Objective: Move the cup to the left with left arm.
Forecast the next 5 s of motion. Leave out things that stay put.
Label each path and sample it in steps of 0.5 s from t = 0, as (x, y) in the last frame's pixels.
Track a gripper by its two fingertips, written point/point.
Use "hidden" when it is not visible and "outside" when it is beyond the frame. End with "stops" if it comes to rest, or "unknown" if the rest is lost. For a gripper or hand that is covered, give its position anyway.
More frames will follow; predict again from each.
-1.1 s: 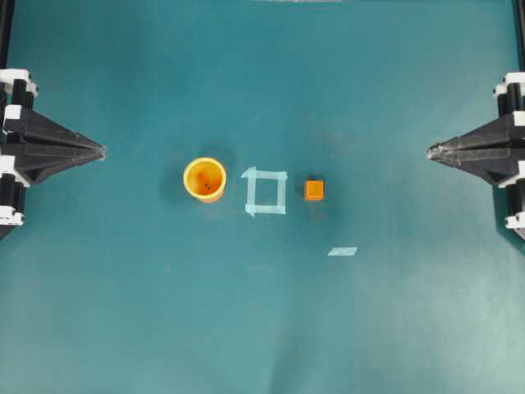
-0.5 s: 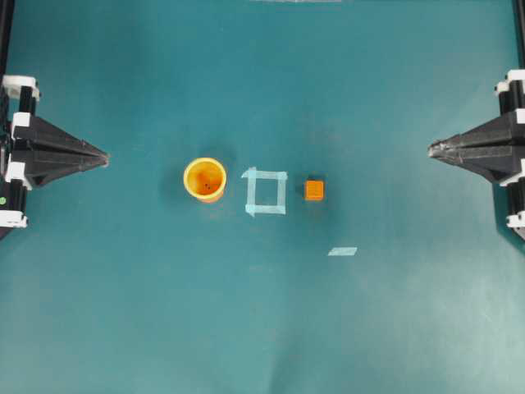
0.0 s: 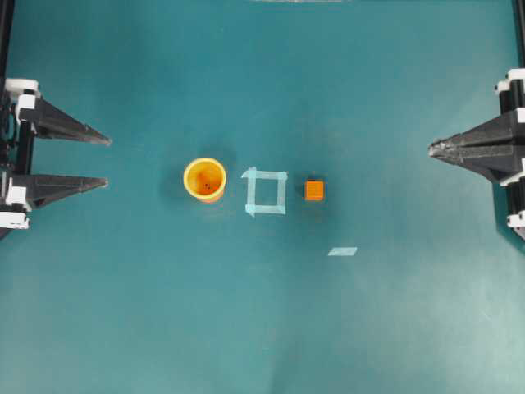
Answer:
orange plastic cup: (205, 180) (205, 180) (205, 180) (206, 179) (211, 176) (216, 176) (218, 175) (198, 179) (154, 179) (109, 176) (84, 174)
robot's left gripper: (115, 137)/(110, 187) (160, 145)/(159, 200) (182, 159)/(181, 210) (199, 159)/(198, 209) (217, 155)/(217, 205) (227, 156)/(227, 203) (229, 156)/(230, 201) (210, 160)/(210, 206) (166, 158)/(165, 204) (124, 155)/(122, 203) (99, 153)/(96, 201)

